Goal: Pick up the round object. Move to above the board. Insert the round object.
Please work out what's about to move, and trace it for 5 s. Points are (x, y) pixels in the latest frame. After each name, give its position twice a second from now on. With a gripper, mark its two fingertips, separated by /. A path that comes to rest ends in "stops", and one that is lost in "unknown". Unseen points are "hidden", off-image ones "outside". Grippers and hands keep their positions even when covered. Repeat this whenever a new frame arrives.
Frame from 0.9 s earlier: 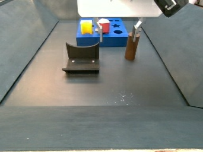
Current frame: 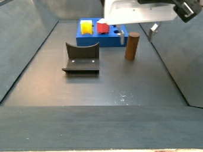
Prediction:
brown cylinder: (132, 46) (132, 46) (132, 46) (135, 46) (136, 45) (136, 42) (136, 33) (137, 18) (136, 5) (128, 3) (120, 1)
gripper: (125, 43)/(148, 41) (127, 41)/(149, 38) (126, 42)/(148, 41) (131, 42)/(141, 41) (131, 42)/(141, 41) (132, 42)/(141, 41) (131, 28)/(141, 27) (131, 11)/(142, 10) outside outside outside

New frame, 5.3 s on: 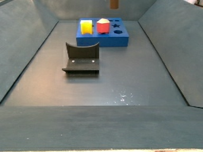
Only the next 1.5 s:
brown cylinder: (115, 0) (109, 3) (104, 10) (102, 13)
gripper: outside outside (99, 10)/(107, 11) (101, 12)/(109, 13)

